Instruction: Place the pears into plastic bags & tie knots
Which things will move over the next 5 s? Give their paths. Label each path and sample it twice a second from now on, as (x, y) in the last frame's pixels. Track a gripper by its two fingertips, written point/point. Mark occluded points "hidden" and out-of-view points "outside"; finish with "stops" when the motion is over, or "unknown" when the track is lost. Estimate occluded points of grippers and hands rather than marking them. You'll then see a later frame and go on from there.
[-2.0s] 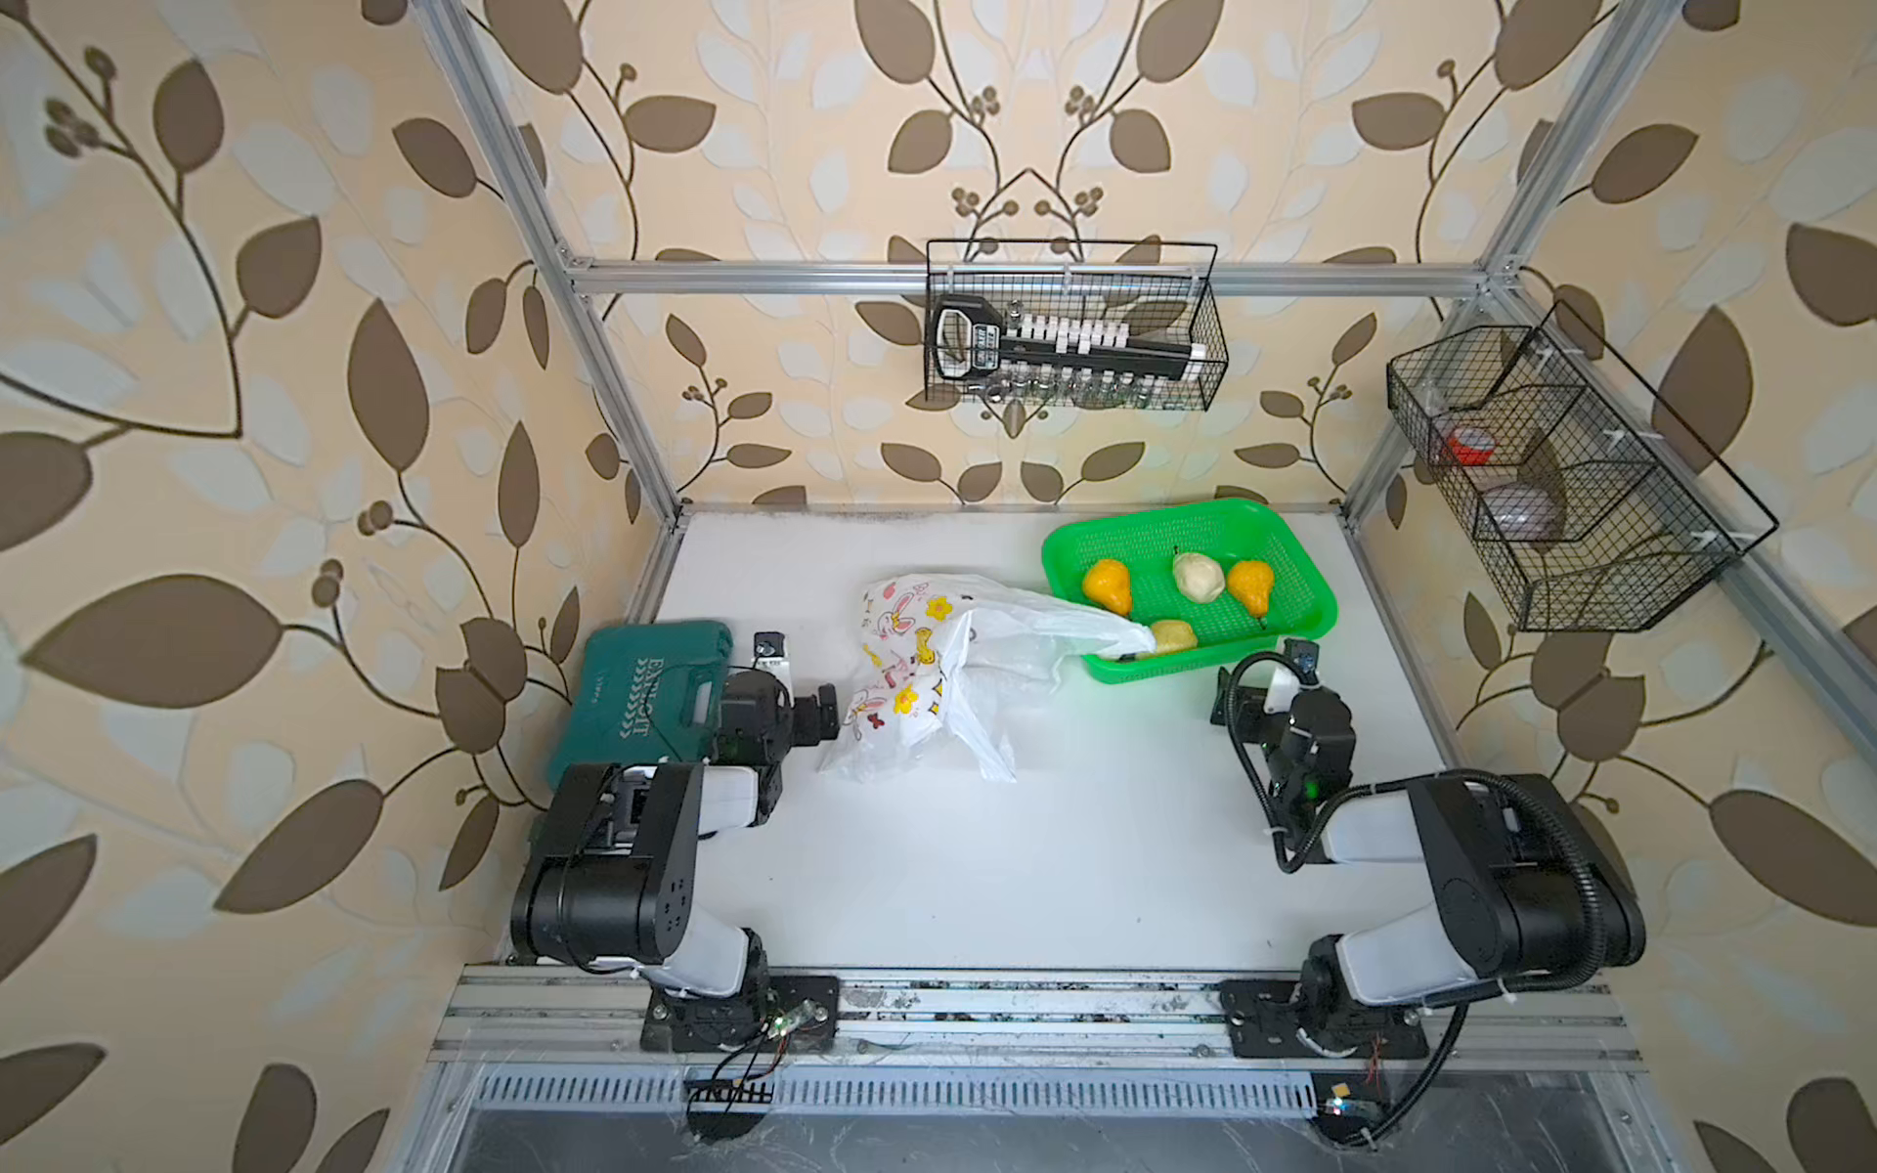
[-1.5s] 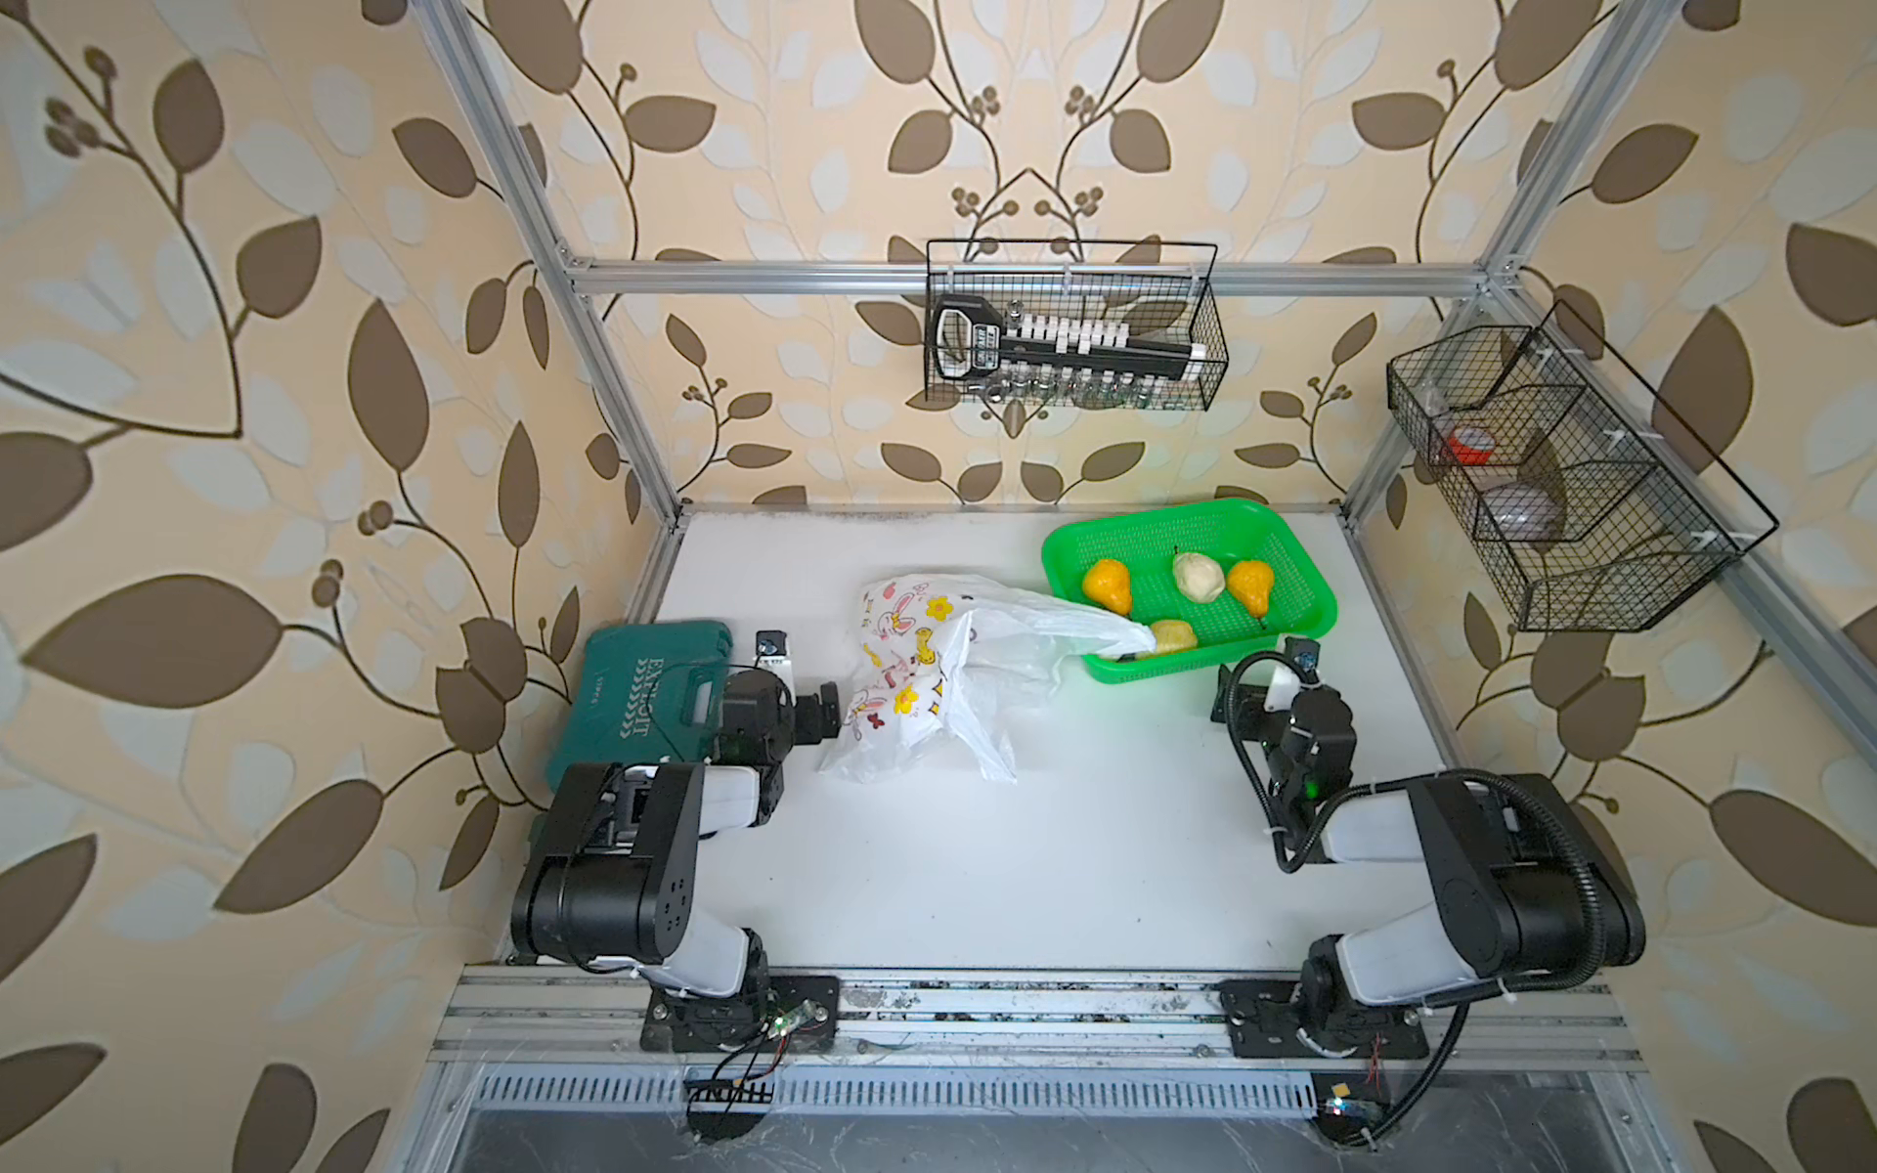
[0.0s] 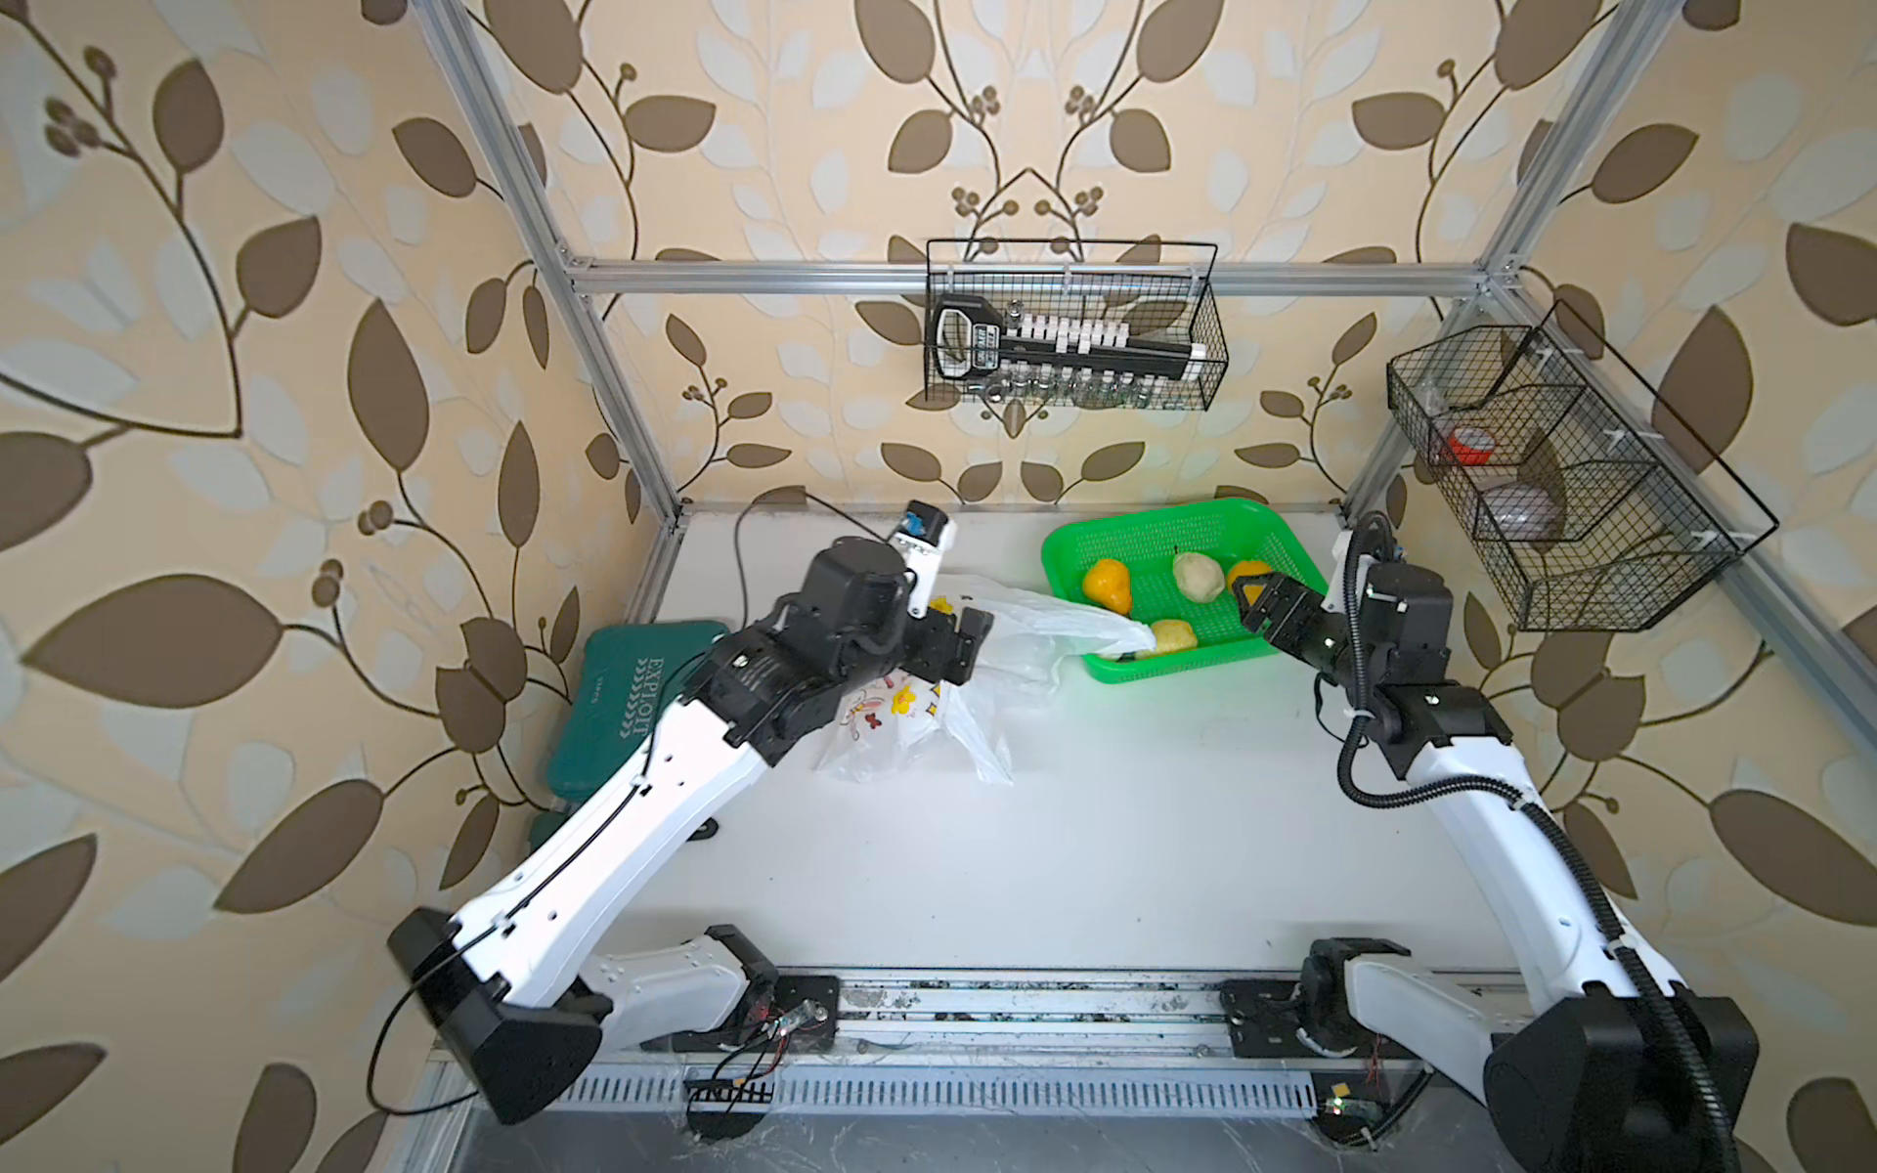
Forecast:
white printed plastic bag: (956, 672) (952, 672) (936, 659) (934, 663) (938, 672) (937, 674) (935, 679) (933, 689) (933, 716) (933, 727) (933, 733)
orange pear: (1106, 586) (1106, 586) (1106, 586) (1106, 588) (1106, 588) (1084, 612) (1047, 655) (1018, 689) hidden hidden hidden
robot's left gripper: (913, 593)/(985, 622) (945, 631)/(964, 643) (877, 586)/(877, 586) (918, 616)/(919, 616) (926, 656)/(926, 656) (928, 657)/(928, 657) (935, 662)/(936, 662) (951, 671)/(951, 671) (978, 685)/(979, 685) stops
robot's right gripper: (1238, 583)/(1290, 612) (1214, 560)/(1260, 592) (1120, 550)/(1170, 570) (1098, 565)/(1152, 575) (1090, 575)/(1132, 582) (1110, 550)/(1141, 556) (1071, 610)/(1099, 611) (1003, 679)/(1028, 687) (960, 640)/(982, 651) (953, 653)/(975, 664) (922, 672)/(957, 686)

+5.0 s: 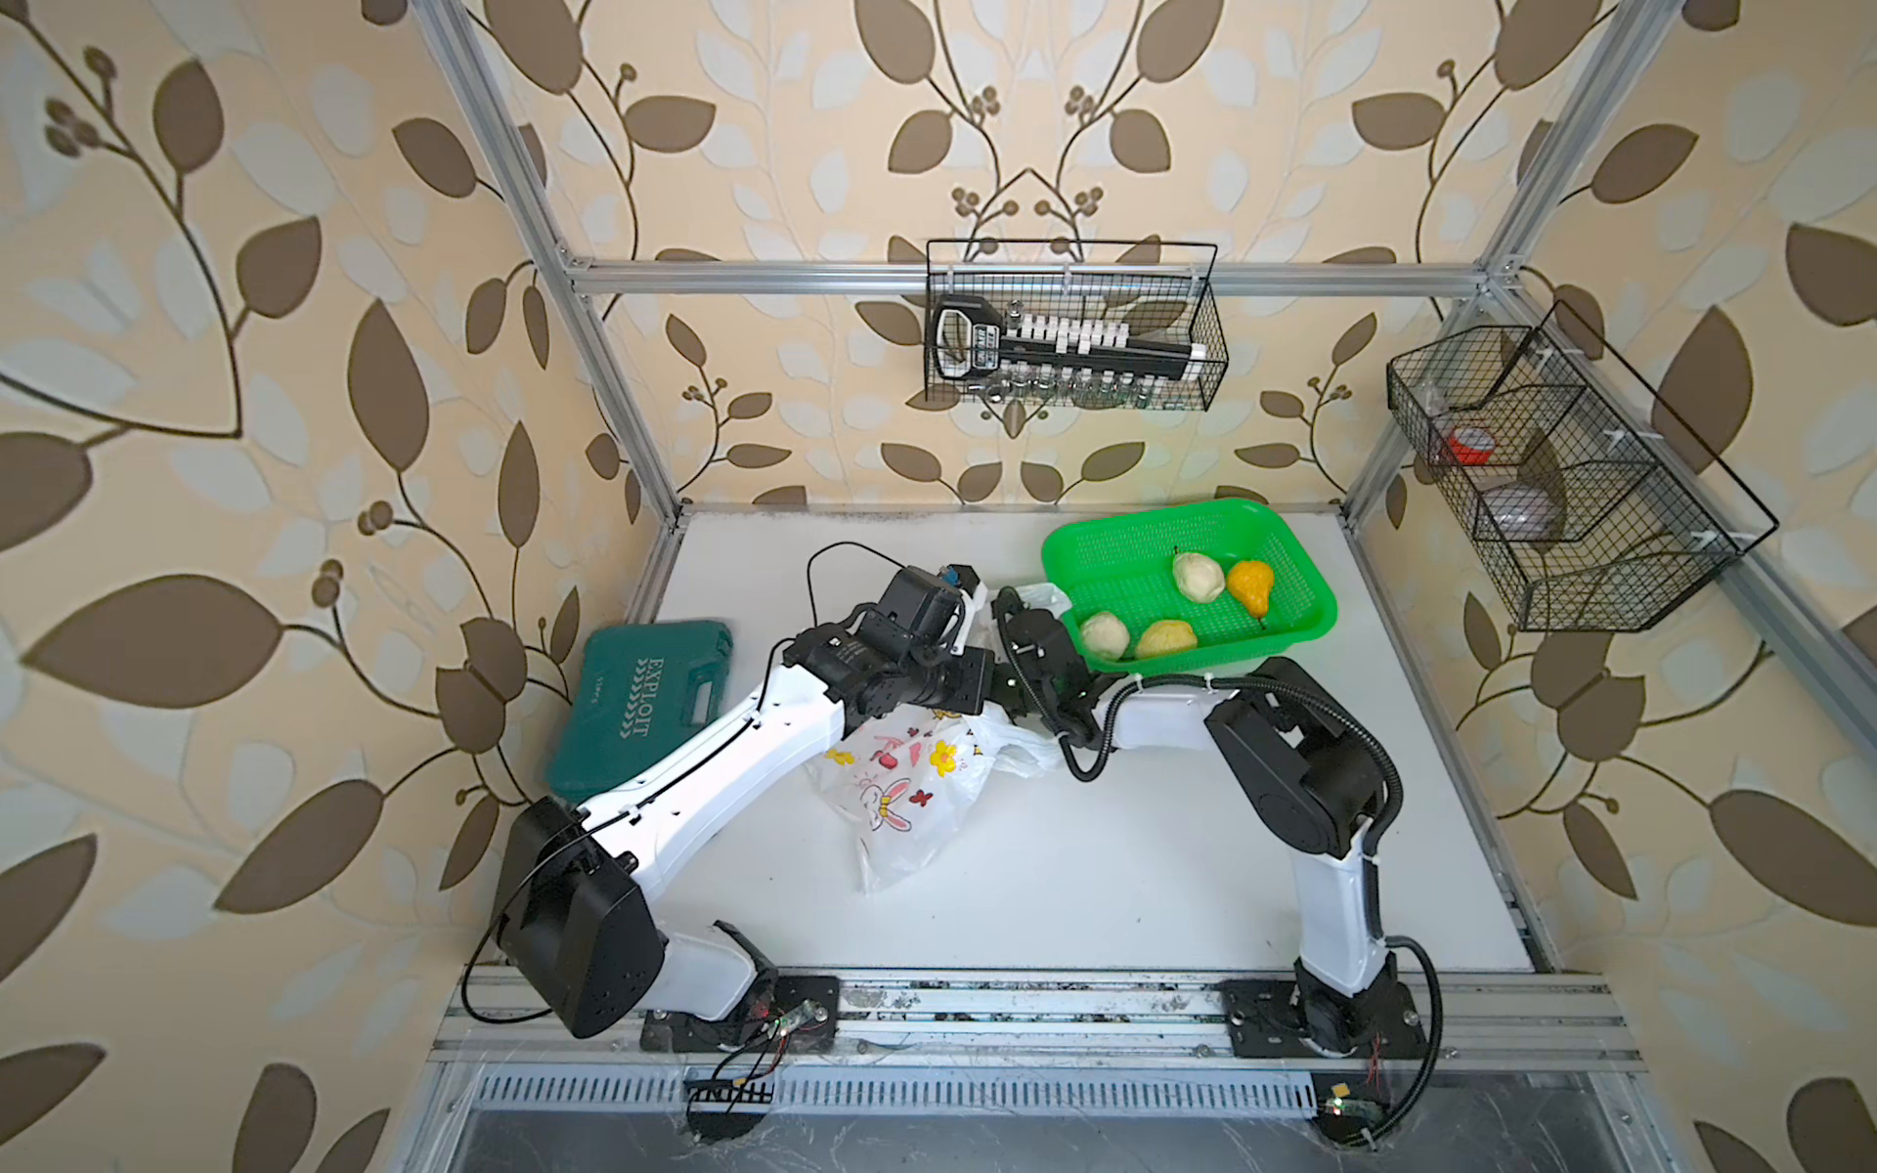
small cream pear: (1106, 633) hidden hidden (1106, 633) (1106, 633) (1111, 630) (1146, 617) (1090, 676) (1015, 721) hidden hidden
robot's left gripper: (987, 684)/(988, 684) (1021, 670)/(1022, 670) (952, 676)/(952, 676) (920, 665)/(921, 665) (928, 664)/(928, 664) (931, 664)/(931, 664) (934, 666)/(934, 666) (940, 673)/(941, 674) (946, 676)/(947, 676) (960, 675)/(960, 675) (978, 682)/(979, 682)
robot's right gripper: (922, 672)/(957, 686) (996, 642)/(1045, 654) (1067, 637)/(1106, 647) (1136, 545)/(1186, 568) (1079, 605)/(1136, 604) (1085, 643)/(1130, 638) (1141, 589)/(1180, 591) (1059, 706)/(1092, 706) (1032, 689)/(1065, 690) (998, 721)/(1032, 720) (953, 736)/(988, 731)

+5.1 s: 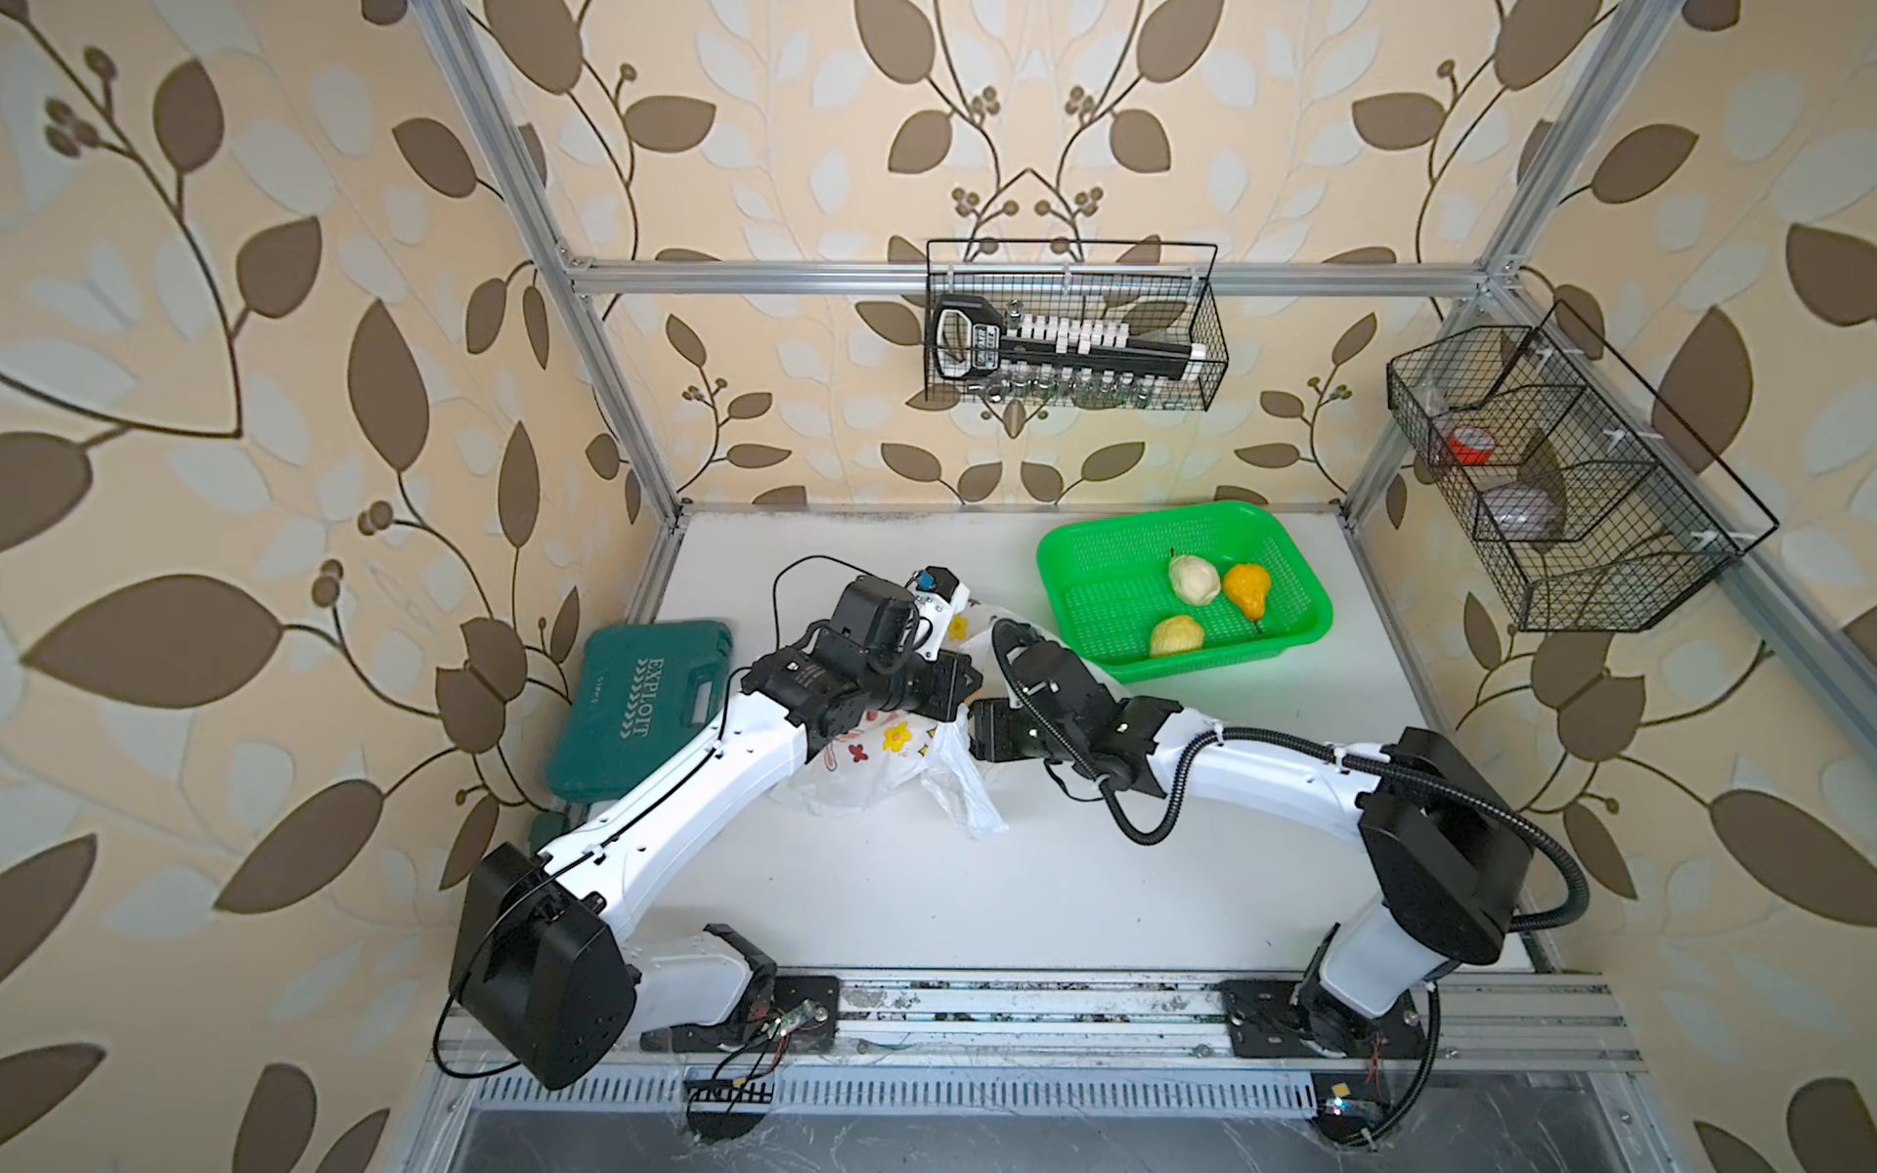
white printed plastic bag: (921, 727) (938, 727) (950, 729) stops
cream pear: (1194, 578) (1194, 578) (1194, 578) (1194, 578) (1192, 578) (1194, 583) (1199, 591) (1115, 667) (1059, 735) (1069, 745) (1029, 733)
robot's right gripper: (956, 725)/(991, 722) (911, 691)/(969, 689) (986, 709)/(1042, 702) (1136, 601)/(1178, 615) (1168, 559)/(1227, 575) (1167, 568)/(1220, 577) (1182, 586)/(1207, 591) (1104, 655)/(1131, 655) (1052, 737)/(1080, 738) (1060, 765)/(1087, 765) (1010, 714)/(1040, 715)

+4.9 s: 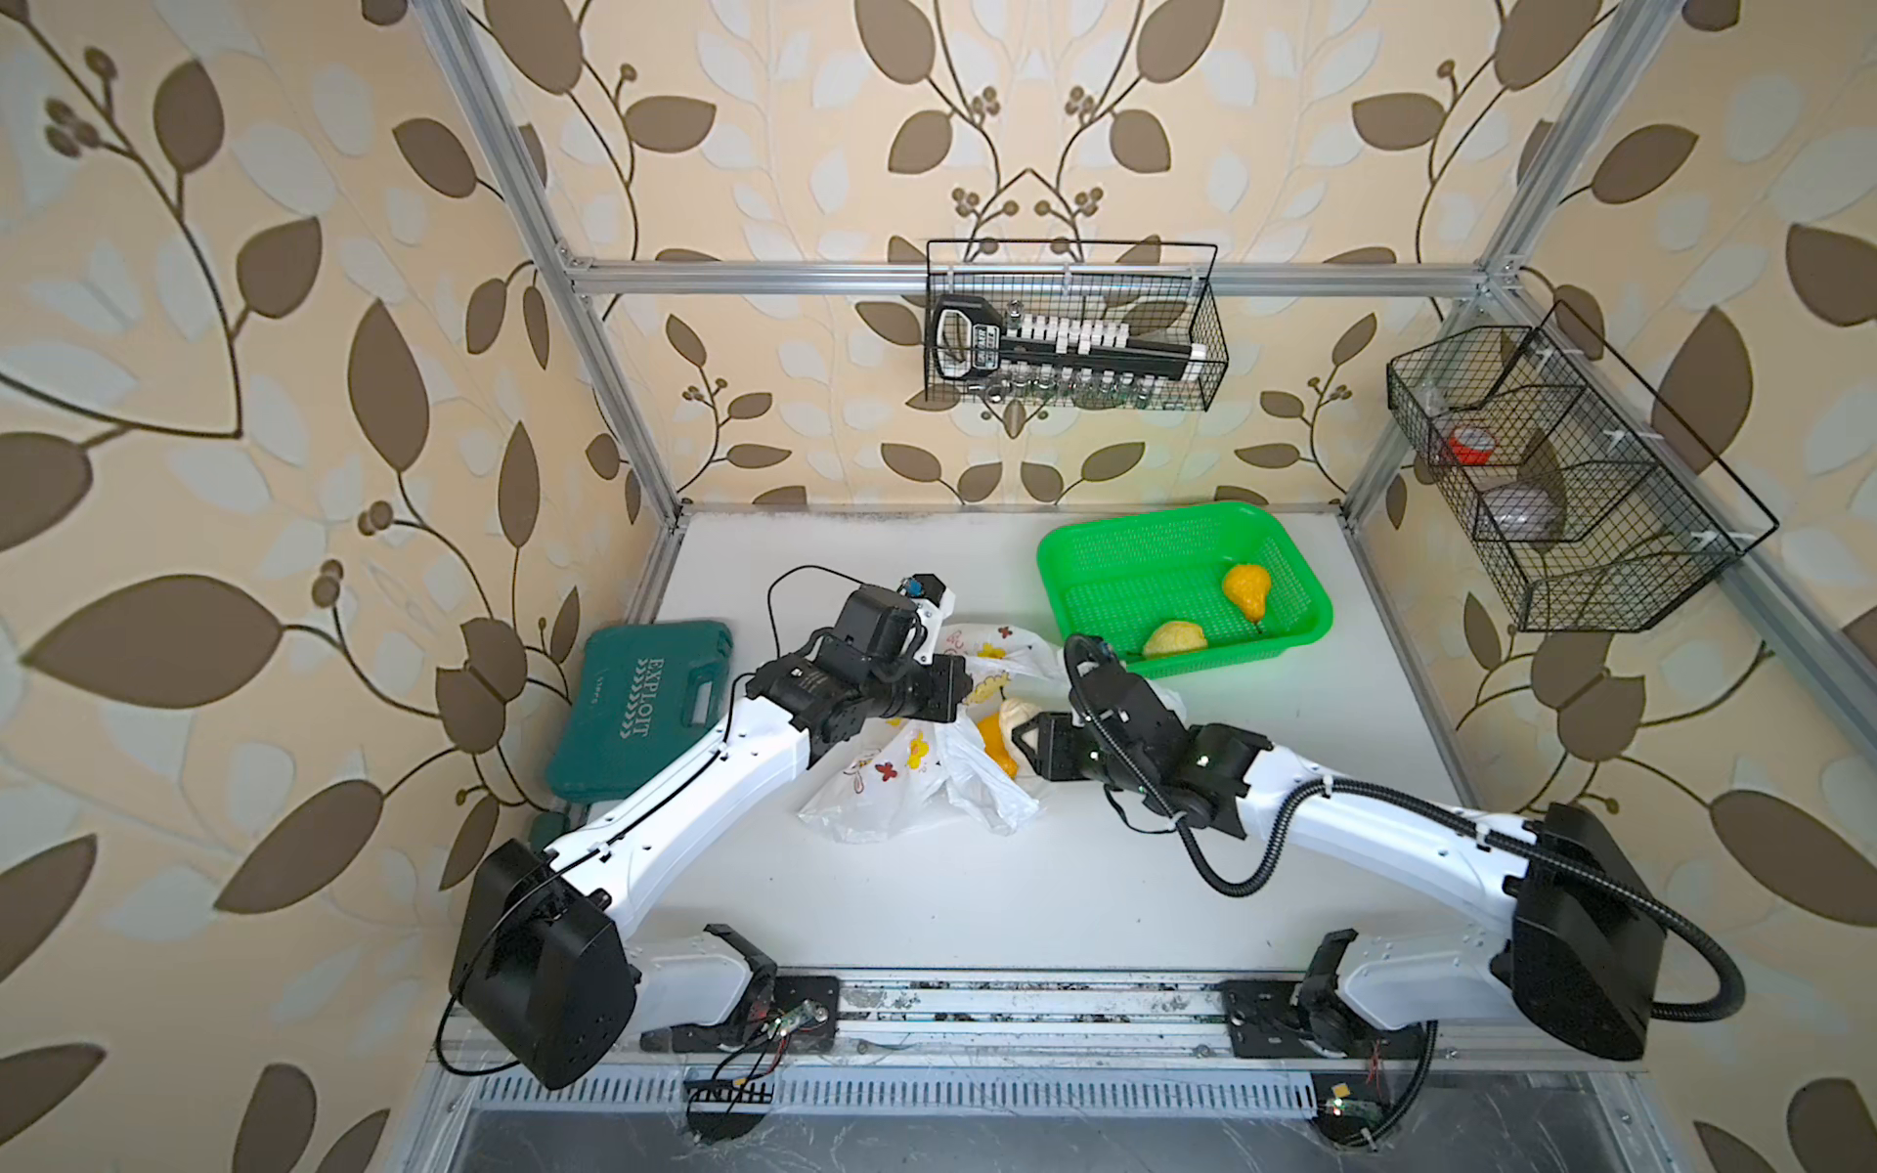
pale yellow pear: (1173, 636) (1173, 636) hidden (1173, 636) (1173, 636) (1170, 620) (1179, 619) (1066, 710) (1004, 682) (987, 679) (985, 677)
robot's right gripper: (1020, 734)/(1050, 734) (960, 699)/(1017, 699) (1064, 668)/(1116, 669) (1164, 583)/(1227, 600) (1150, 627)/(1206, 636) (1151, 606)/(1187, 614) (1167, 589)/(1202, 600) (1046, 709)/(1079, 715) (973, 658)/(1026, 670) (1116, 607)/(1170, 619) (1222, 573)/(1284, 599)

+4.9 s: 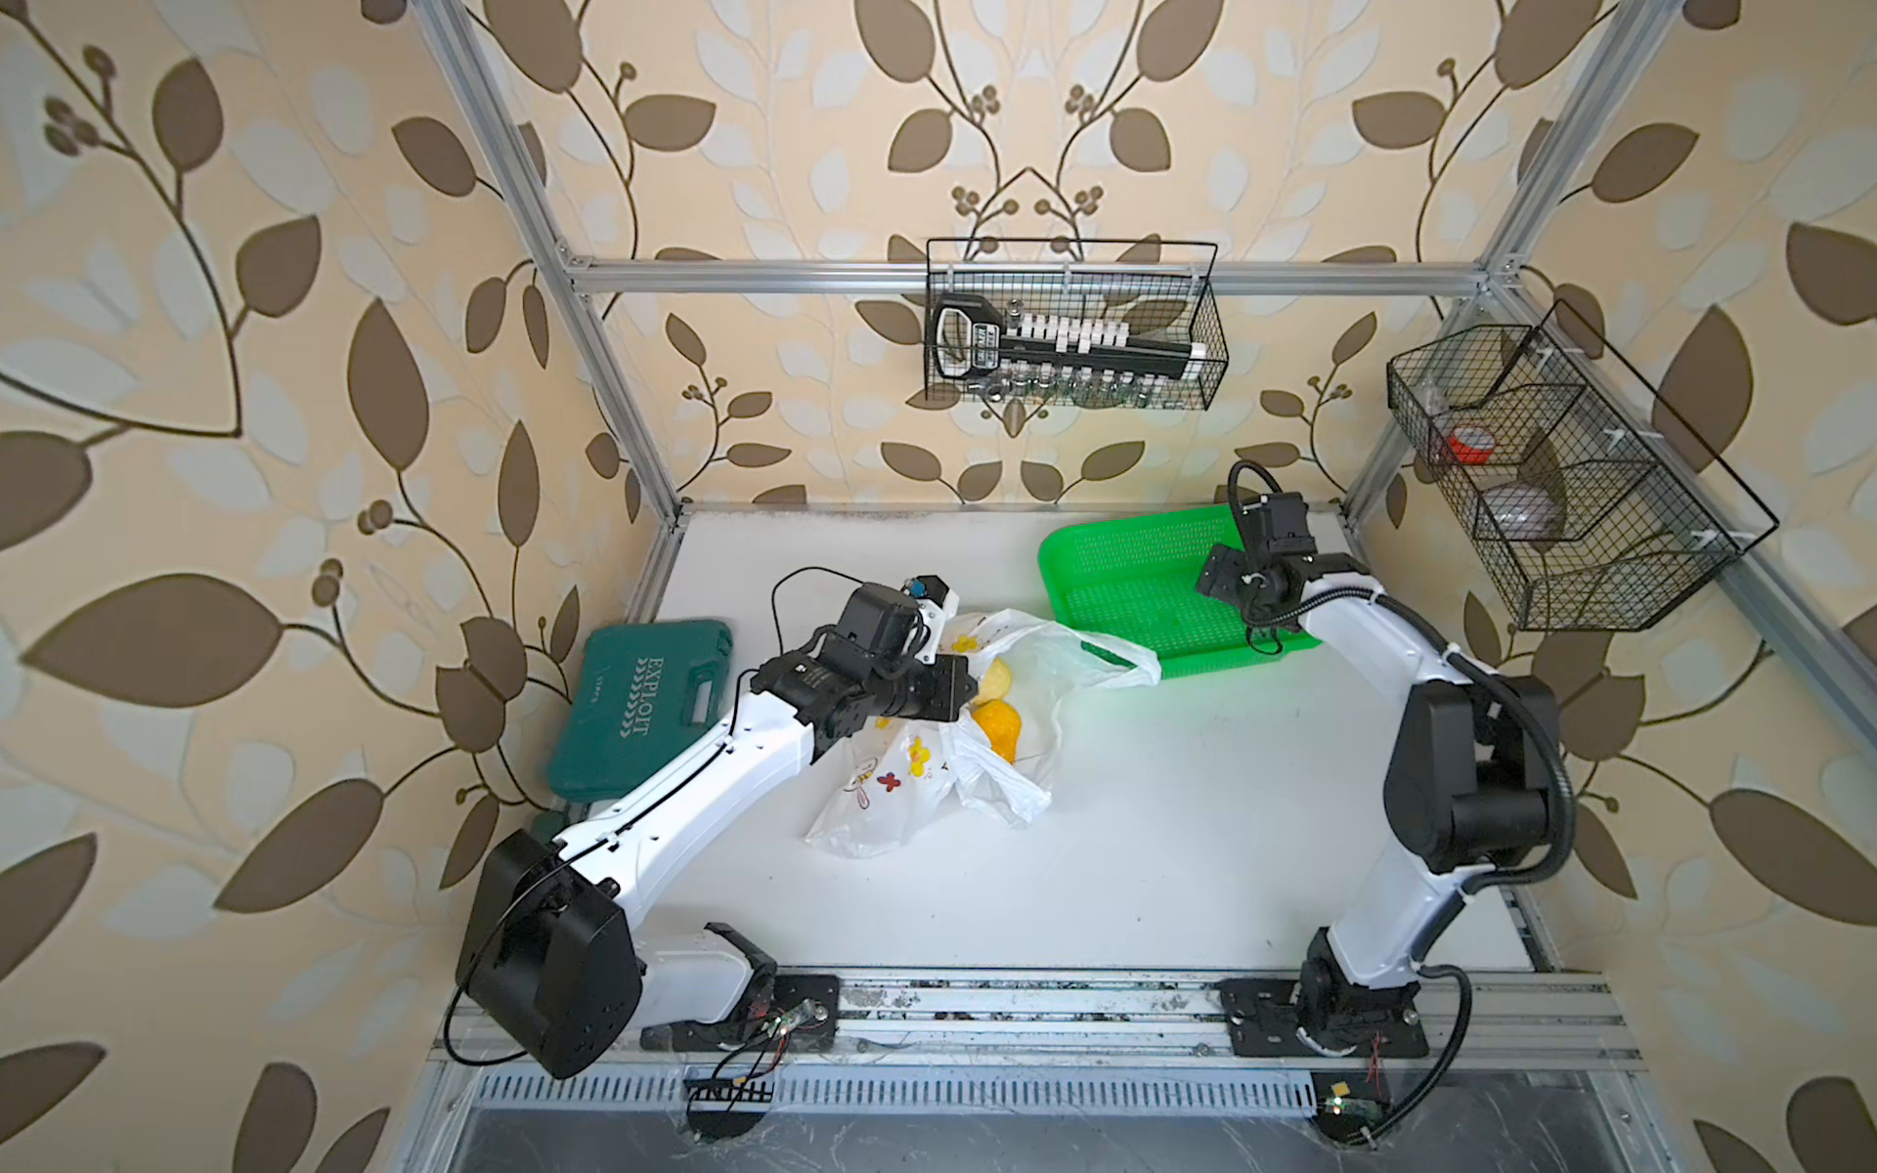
orange pear: hidden (1249, 592) (1243, 596) (1207, 587) (1121, 643) (1044, 713) hidden hidden hidden hidden hidden
robot's left gripper: (975, 691)/(975, 691) (979, 690)/(979, 690) (979, 689)/(980, 689) (979, 689)/(980, 689) (977, 693)/(978, 693) (977, 694)/(978, 694) (978, 691)/(978, 691) (978, 690)/(978, 690) (978, 690)/(978, 690) (918, 647)/(966, 651) (950, 804)/(1008, 808)
robot's right gripper: (1215, 576)/(1278, 602) (1221, 564)/(1281, 586) (1219, 581)/(1263, 593) (1205, 558)/(1243, 572) (1104, 704)/(1138, 709) (976, 680)/(1016, 685) (1003, 689)/(1059, 683) (1104, 686)/(1171, 676) (1121, 678)/(1156, 674) (1125, 671)/(1127, 671) (1121, 674)/(1122, 674)

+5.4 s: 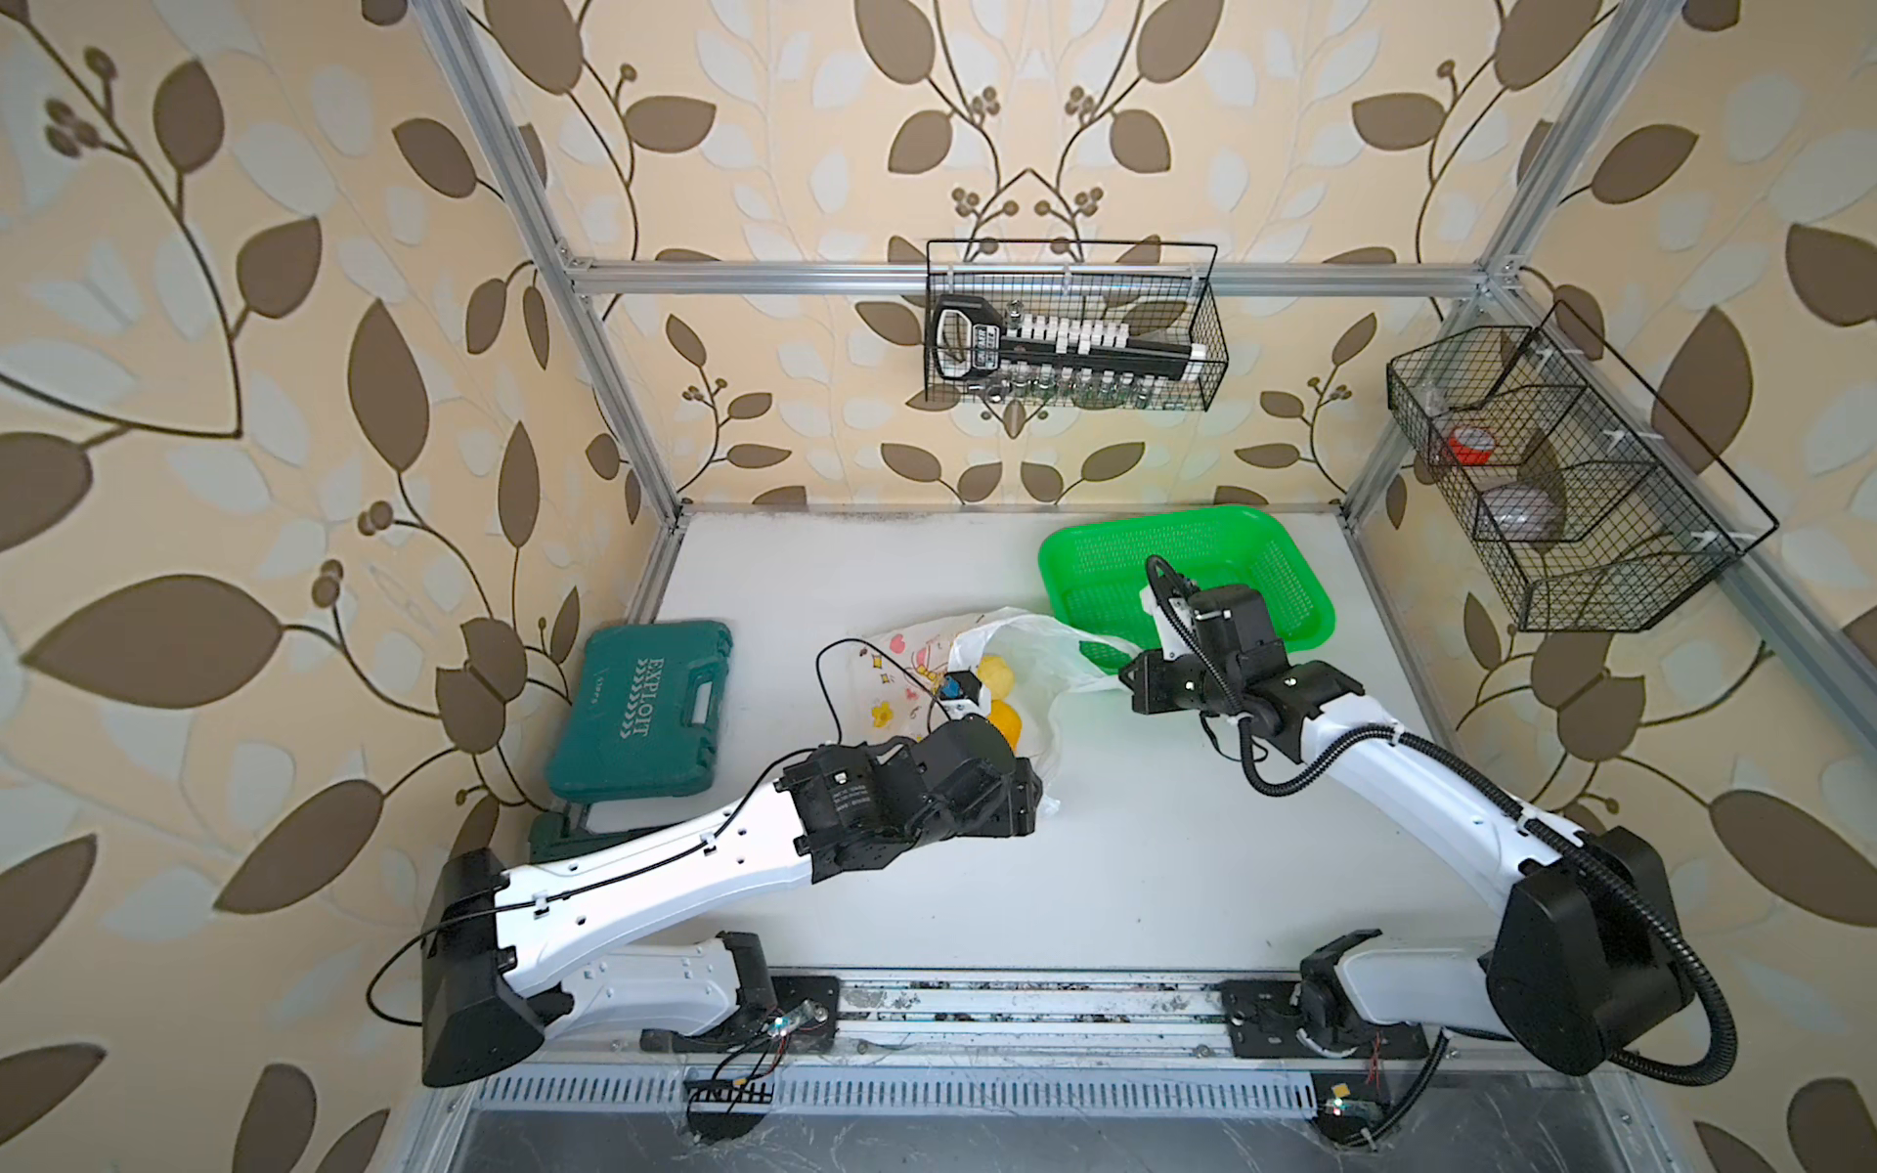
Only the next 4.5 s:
white printed plastic bag: (962, 718) (1000, 672) (1006, 701) (1001, 736) (1006, 704) (1001, 707) (1000, 707) (1002, 700) (1010, 683) (1009, 677)
orange pear: (997, 727) (1014, 704) (1014, 775) (1003, 845) (998, 805) (1000, 806) (1000, 806) (1002, 805) hidden hidden
robot's left gripper: (977, 790)/(1037, 789) (988, 680)/(989, 680) (878, 532)/(878, 532) (895, 606)/(895, 606) (914, 597)/(914, 597) (919, 597)/(920, 597) (921, 595)/(922, 595) (858, 586)/(924, 586) (868, 599)/(936, 625) (903, 571)/(962, 618)
robot's right gripper: (1121, 674)/(1122, 674) (1143, 609)/(1145, 609) (1187, 555)/(1189, 554) (1154, 593)/(1156, 593) (1148, 564)/(1201, 556) (961, 656)/(1011, 615) (923, 645)/(963, 609) (939, 609)/(941, 607) (948, 554)/(949, 552) (940, 557)/(941, 556)

